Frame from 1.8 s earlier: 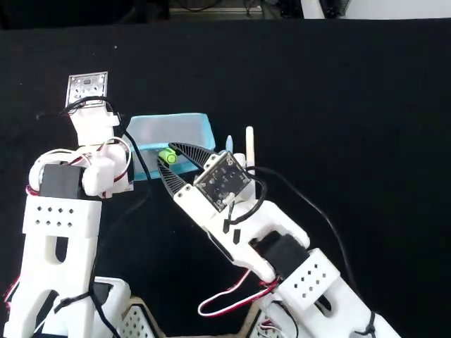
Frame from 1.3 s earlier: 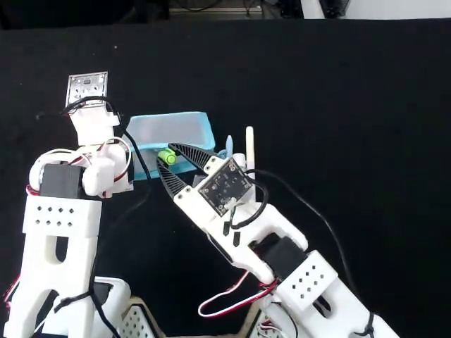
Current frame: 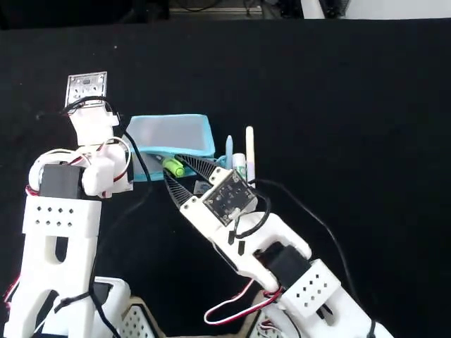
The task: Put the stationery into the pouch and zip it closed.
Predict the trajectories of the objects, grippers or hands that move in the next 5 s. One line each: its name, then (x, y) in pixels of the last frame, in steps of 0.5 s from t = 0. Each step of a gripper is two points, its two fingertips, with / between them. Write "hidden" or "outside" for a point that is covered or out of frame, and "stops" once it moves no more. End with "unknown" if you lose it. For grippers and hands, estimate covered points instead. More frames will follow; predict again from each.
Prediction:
right gripper: (163, 170)/(175, 156) (182, 158)/(196, 144) (201, 146)/(218, 132) (229, 140)/(253, 132) (251, 136)/(279, 133) (245, 142)/(268, 138) (243, 142)/(266, 138) (243, 140)/(265, 137) (243, 138)/(261, 136) (244, 135)/(254, 134) (247, 138)/(256, 137)

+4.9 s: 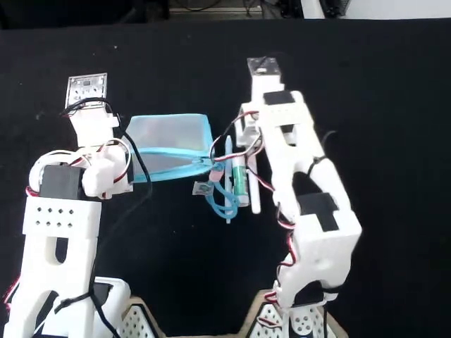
cream and lavender pen: (252, 171) (267, 180) (282, 189) (290, 193) (290, 194) (288, 194) (292, 194) (295, 193) (294, 192) (296, 187) (278, 163)
right gripper: (244, 137)/(254, 135) (258, 145)/(267, 144) (271, 154)/(281, 152) (279, 158)/(289, 156) (279, 159)/(289, 157) (277, 158)/(287, 156) (274, 162)/(283, 158) (271, 164)/(280, 158) (269, 165)/(277, 158) (271, 160)/(280, 154) (251, 138)/(263, 129)

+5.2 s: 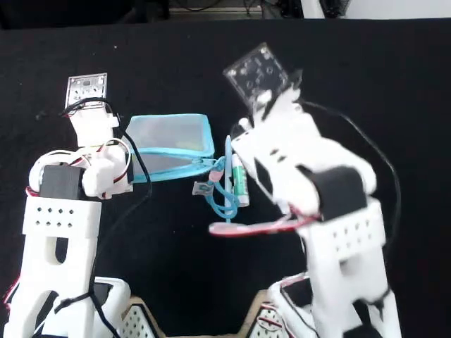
cream and lavender pen: (264, 154) (216, 150) (199, 158) (186, 156) (181, 154) (184, 153) (187, 152) (184, 152) (182, 152) (180, 154) (174, 156)
right gripper: (236, 130)/(250, 118) (186, 127)/(197, 115) (171, 139)/(183, 127) (164, 140)/(176, 130) (165, 139)/(176, 129) (174, 138)/(186, 127) (181, 136)/(193, 126) (182, 136)/(194, 126) (183, 137)/(194, 128) (183, 148)/(194, 138) (178, 156)/(188, 146)

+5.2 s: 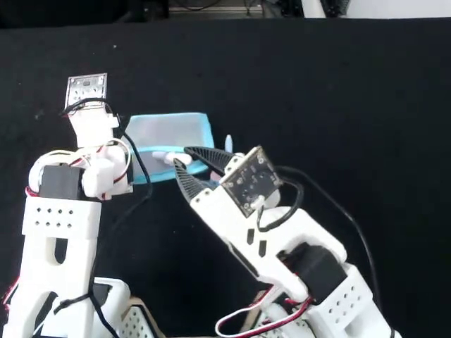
cream and lavender pen: (171, 157) (180, 156) (159, 158) hidden hidden hidden hidden hidden hidden hidden hidden
right gripper: (174, 159)/(185, 149) (184, 156)/(195, 146) (163, 164)/(173, 153) (160, 167)/(171, 154) (156, 169)/(169, 156) (164, 164)/(178, 151) (216, 130)/(232, 122) (255, 106)/(275, 103) (246, 128)/(273, 126) (240, 145)/(264, 143) (236, 155)/(259, 153)

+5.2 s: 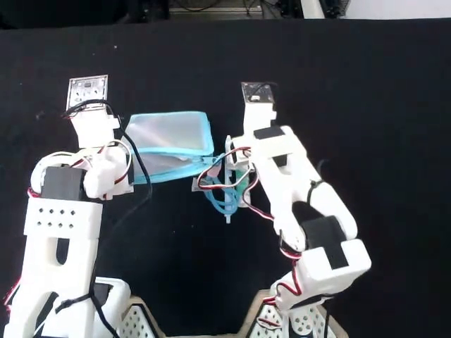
green and white glue stick: (242, 180) (243, 181) (261, 178) (267, 181) (266, 183) (269, 173) (268, 164) (257, 156) (238, 144) (202, 140) (169, 145)
right gripper: (235, 159)/(256, 156) (235, 161)/(250, 159) (249, 161)/(263, 156) (254, 164)/(268, 159) (252, 165)/(266, 160) (256, 153)/(271, 148) (253, 143)/(269, 138) (239, 136)/(256, 131) (216, 128)/(233, 119) (175, 130)/(193, 115) (139, 138)/(156, 120)

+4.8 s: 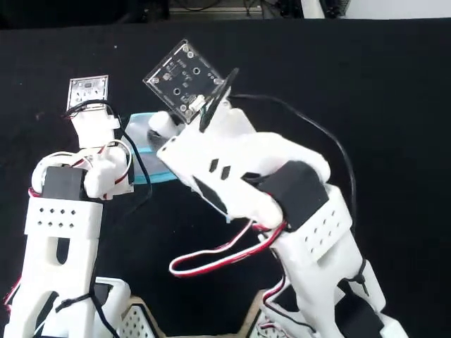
green and white glue stick: (179, 142) (154, 150) (156, 153) (154, 158) (166, 160) (178, 161) (187, 165) (186, 173) (179, 162) (166, 162) (163, 136)
right gripper: (150, 133)/(168, 116) (123, 144)/(140, 125) (124, 146)/(141, 126) (125, 149)/(142, 130) (143, 155)/(160, 137) (161, 160)/(178, 144) (178, 168)/(193, 152) (183, 182)/(196, 165) (176, 171)/(190, 154) (167, 175)/(180, 156) (177, 178)/(196, 151)

